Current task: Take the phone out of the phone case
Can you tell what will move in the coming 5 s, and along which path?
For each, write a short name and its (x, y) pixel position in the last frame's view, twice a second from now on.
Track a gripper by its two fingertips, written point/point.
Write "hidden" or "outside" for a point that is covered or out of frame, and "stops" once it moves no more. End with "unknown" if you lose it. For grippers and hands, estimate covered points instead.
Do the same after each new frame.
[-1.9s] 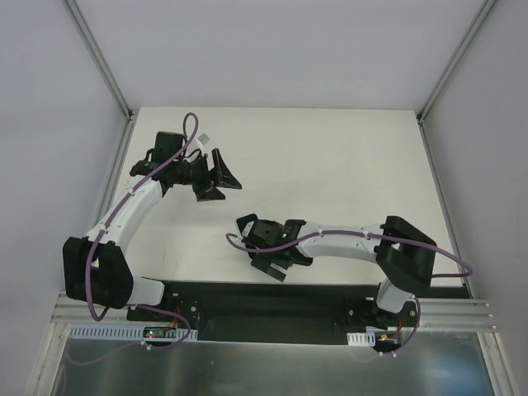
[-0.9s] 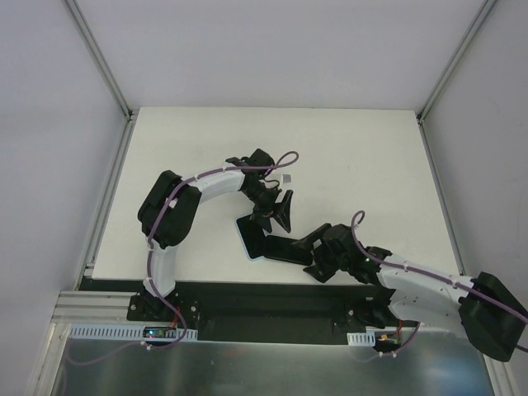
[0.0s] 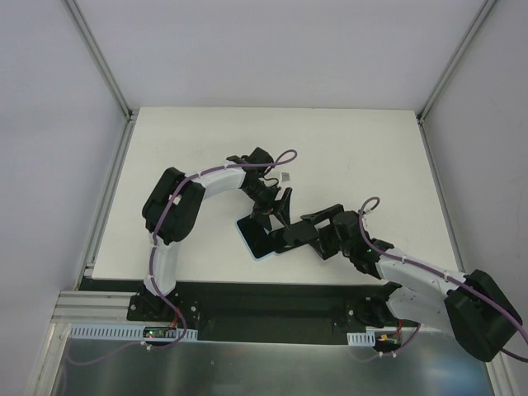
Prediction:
black phone: (294, 237) (294, 236) (293, 232) (292, 228) (292, 207) (287, 211) (277, 202) (270, 196) (263, 193) (262, 188) (261, 185)
black phone case: (294, 237) (294, 236) (293, 232) (292, 228) (292, 207) (287, 211) (277, 202) (270, 196) (263, 193) (262, 188) (261, 185)
robot's left gripper: (274, 229)/(291, 227) (276, 230)/(293, 226) (271, 226)/(287, 221) (271, 226)/(287, 221) (263, 210)/(278, 202) (266, 193)/(267, 181) (265, 210)/(264, 196) (264, 206)/(264, 197) (264, 204)/(263, 199) (264, 195)/(263, 193) (263, 193)/(263, 192)
robot's right gripper: (302, 218)/(310, 241) (292, 228)/(299, 252) (287, 227)/(287, 239) (288, 235)/(288, 236) (291, 220)/(292, 221) (292, 221)/(293, 221) (283, 212)/(283, 212) (275, 204)/(276, 205) (268, 202)/(269, 203) (267, 194)/(279, 203) (289, 163)/(303, 171)

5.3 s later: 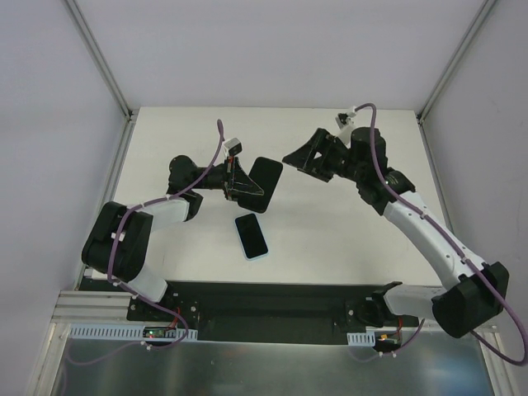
black phone: (261, 185) (258, 184) (257, 181) (257, 181) (255, 181) (250, 168) (244, 148) (240, 147) (235, 146) (236, 159) (238, 168)
black phone case: (261, 185) (258, 184) (257, 181) (257, 181) (255, 181) (250, 168) (244, 148) (240, 147) (235, 146) (236, 159) (238, 168)
robot's left gripper: (263, 193)/(263, 192) (261, 193)/(261, 191) (261, 191)/(260, 190) (260, 190)/(260, 189) (260, 192)/(259, 190) (256, 177)/(255, 176) (252, 163)/(251, 162) (251, 161)/(250, 161) (244, 160)/(243, 160) (244, 175)/(242, 176) (245, 182)/(243, 182)
robot's right gripper: (284, 159)/(298, 167) (275, 163)/(276, 166) (273, 159)/(273, 160) (272, 154)/(271, 158) (271, 156)/(271, 157) (261, 135)/(260, 136) (250, 110)/(248, 112) (250, 108)/(248, 110) (241, 97)/(238, 99) (249, 121)/(246, 123) (250, 134)/(248, 135)

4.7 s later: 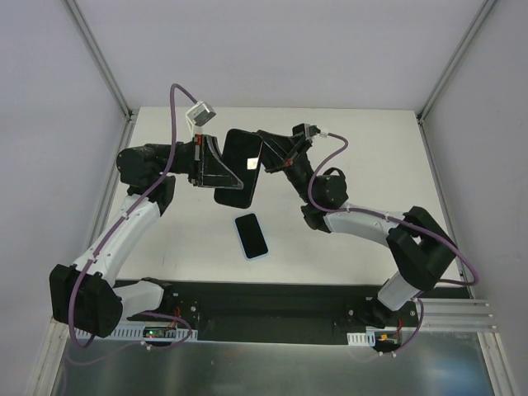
black phone: (238, 168) (238, 167) (233, 172) (233, 181) (244, 201) (284, 229) (308, 248) (299, 243) (294, 240) stops
black phone case: (238, 168) (238, 167) (233, 172) (233, 181) (244, 201) (284, 229) (308, 248) (299, 243) (294, 240) stops
robot's left gripper: (244, 183)/(243, 183) (245, 180)/(243, 180) (242, 180)/(241, 179) (239, 188)/(238, 188) (251, 184)/(246, 181) (251, 179)/(254, 169) (275, 226)/(288, 213) (280, 232)/(294, 217) (280, 232)/(294, 217) (275, 227)/(291, 216) (277, 225)/(286, 220)
robot's right gripper: (253, 133)/(250, 134) (248, 134)/(245, 137) (242, 152)/(244, 155) (228, 158)/(228, 158) (249, 187)/(250, 187) (306, 224)/(307, 224) (312, 230)/(313, 230) (300, 225)/(301, 225) (295, 222)/(296, 222) (292, 221)/(294, 221) (289, 221)/(291, 221)

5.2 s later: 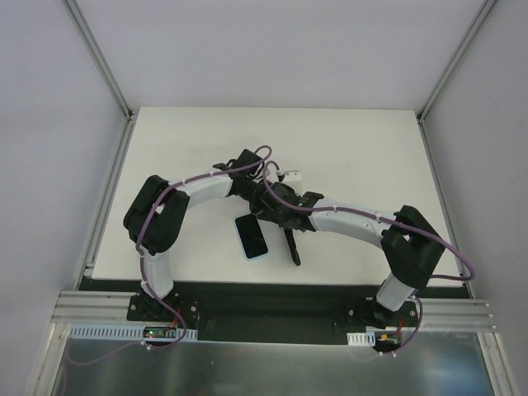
black phone: (290, 240) (290, 242) (291, 242) (293, 245) (293, 250) (295, 252) (297, 253) (302, 253) (307, 243) (279, 262) (262, 225)
black phone case: (290, 240) (290, 242) (291, 242) (293, 245) (293, 250) (295, 252) (298, 252) (303, 252) (308, 241) (327, 219) (343, 220)
robot's left gripper: (281, 224)/(285, 221) (278, 229)/(282, 227) (279, 230)/(283, 228) (280, 232)/(283, 230) (273, 241)/(279, 237) (278, 241)/(282, 237) (282, 241)/(283, 240) (287, 238)/(288, 237) (290, 228)/(291, 227) (270, 244)/(271, 244) (274, 216)/(275, 216)
robot's right gripper: (288, 221)/(290, 221) (286, 223)/(287, 223) (287, 223)/(289, 223) (289, 225)/(291, 224) (284, 231)/(286, 230) (287, 232)/(289, 231) (289, 233)/(291, 233) (298, 232)/(299, 232) (303, 220)/(305, 220) (335, 201)/(336, 201) (351, 199)/(352, 199)

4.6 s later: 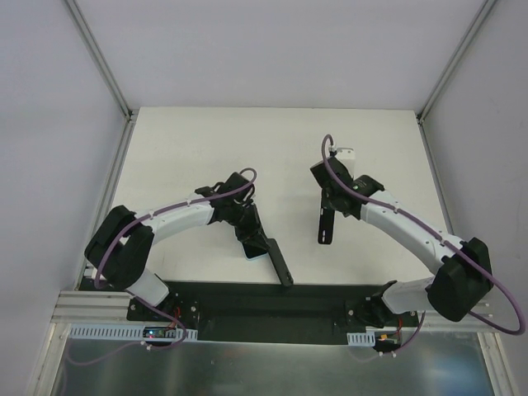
black phone: (279, 262) (260, 219) (236, 185) (230, 177) (223, 169) (221, 176) (220, 184) stops
black phone case: (327, 219) (346, 221) (359, 222) (359, 222) (359, 222) hidden (359, 222) (359, 222) (359, 222) (359, 222) hidden
phone in light blue case: (252, 237) (252, 237) (252, 237) (252, 237) (252, 237) (252, 237) (252, 237) (252, 237) (252, 237) (257, 235) (256, 224)
robot's left gripper: (269, 245)/(270, 245) (271, 205)/(271, 204) (216, 175)/(217, 174) (203, 148)/(204, 148) (212, 155)/(212, 154) (211, 162)/(212, 162) (194, 180)/(209, 161) (190, 185)/(206, 166) (192, 198)/(207, 179) (218, 230)/(232, 212) (236, 233)/(247, 217)
robot's right gripper: (335, 200)/(337, 200) (353, 197)/(357, 199) (353, 194)/(379, 206) (357, 209)/(383, 221) (355, 227)/(381, 239) (328, 233)/(357, 238) (262, 234)/(290, 227) (243, 248)/(269, 239) (247, 249)/(264, 242) (250, 247)/(269, 241) (241, 244)/(260, 242)

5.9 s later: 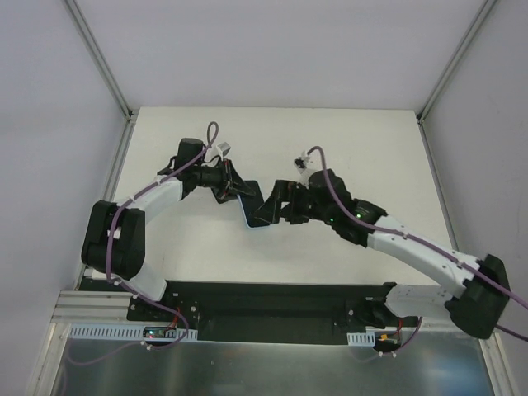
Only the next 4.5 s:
phone in light blue case: (253, 205) (254, 181) (252, 177) (250, 162) (253, 161) (252, 168) (249, 178) (249, 185) stops
robot's left gripper: (254, 193)/(255, 192) (256, 167)/(256, 166) (255, 163)/(255, 162) (254, 148)/(254, 146) (254, 144)/(254, 142) (254, 154)/(253, 152) (253, 164)/(252, 162) (255, 170)/(254, 168) stops
robot's right gripper: (256, 214)/(277, 213) (267, 202)/(274, 206) (263, 195)/(263, 196) (260, 179)/(259, 181) (260, 178)/(260, 179) (260, 190)/(259, 191) (260, 206)/(259, 206) (259, 214)/(258, 213) (258, 216)/(257, 215) (256, 220)/(254, 218)

